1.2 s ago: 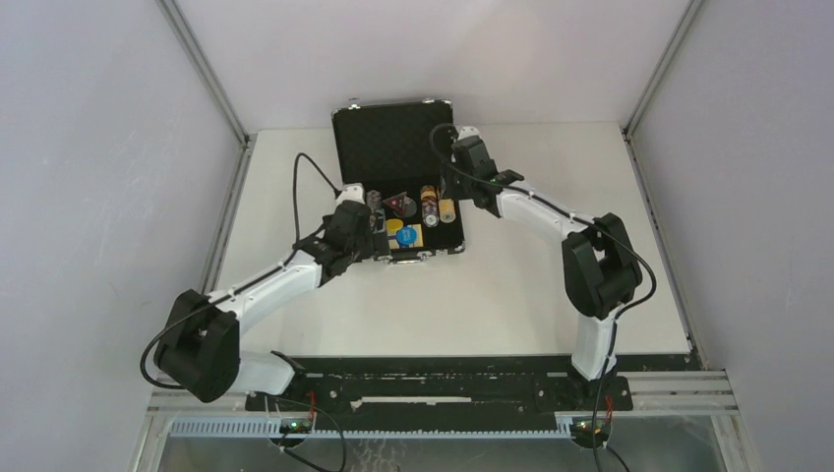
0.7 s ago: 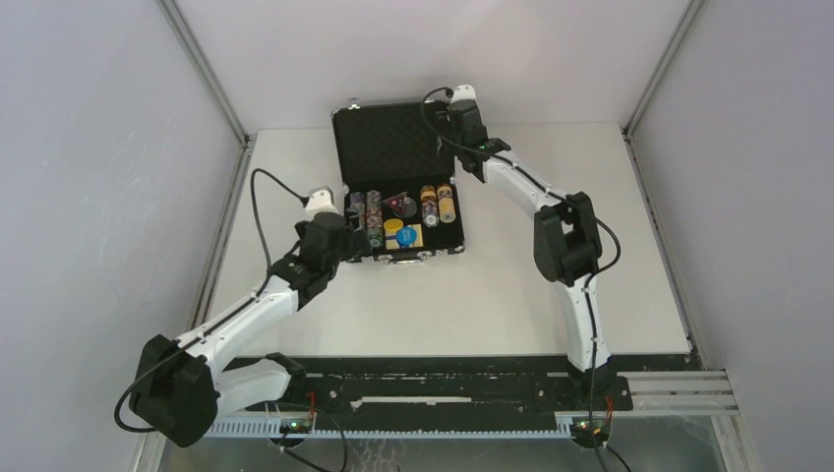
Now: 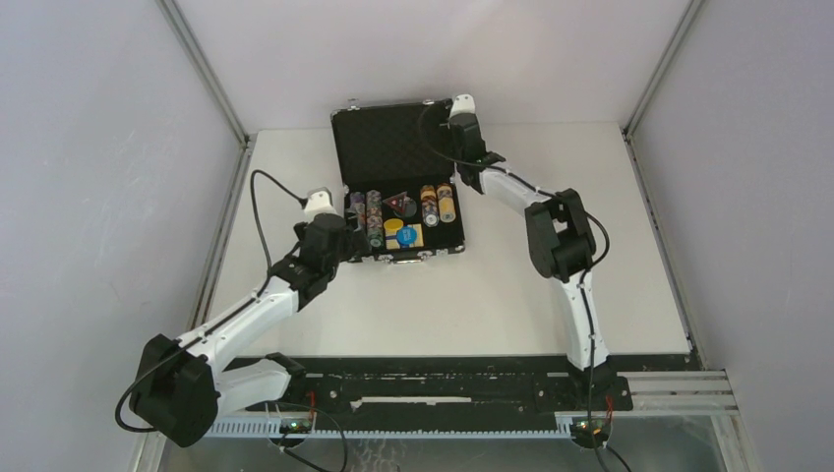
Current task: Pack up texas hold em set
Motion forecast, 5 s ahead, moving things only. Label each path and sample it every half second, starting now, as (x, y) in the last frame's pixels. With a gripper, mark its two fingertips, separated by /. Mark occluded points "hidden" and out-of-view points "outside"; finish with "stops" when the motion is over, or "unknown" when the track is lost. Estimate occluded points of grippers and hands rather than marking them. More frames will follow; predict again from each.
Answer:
black poker chip case: (399, 181) (399, 201) (400, 217) stops
robot's left gripper: (329, 242)/(362, 232) (326, 240)/(357, 229) (327, 242)/(355, 232) (330, 245)/(359, 235) (350, 233)/(367, 226) (350, 225)/(362, 219) (344, 225)/(356, 219) (341, 237)/(352, 232) (345, 249)/(358, 243) stops
robot's right gripper: (453, 140)/(453, 140) (454, 162)/(458, 162) (448, 190)/(460, 188) (441, 204)/(453, 202) (440, 203)/(448, 202) (437, 205)/(444, 204) (426, 229)/(432, 226) (430, 235)/(437, 232) (433, 255)/(433, 255) (428, 266)/(428, 266) (427, 266)/(427, 266)

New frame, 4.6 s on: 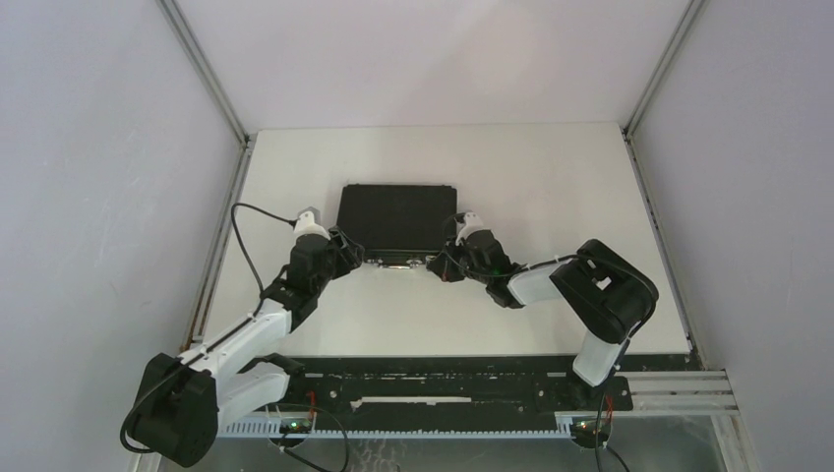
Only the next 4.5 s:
robot's left gripper: (345, 254)/(361, 247) (346, 254)/(362, 247) (350, 252)/(362, 246) (357, 249)/(357, 249) (352, 251)/(355, 249) (357, 252)/(361, 250) (356, 274)/(359, 272) (338, 260)/(366, 248) (325, 263)/(355, 252) (324, 265)/(353, 254)
robot's right gripper: (427, 266)/(427, 266) (428, 264)/(428, 264) (431, 260)/(431, 260) (432, 262)/(432, 262) (432, 263)/(432, 263) (433, 263)/(433, 263) (430, 266)/(430, 266) (430, 268)/(448, 264) (482, 252)/(507, 247) (507, 271)/(533, 269)

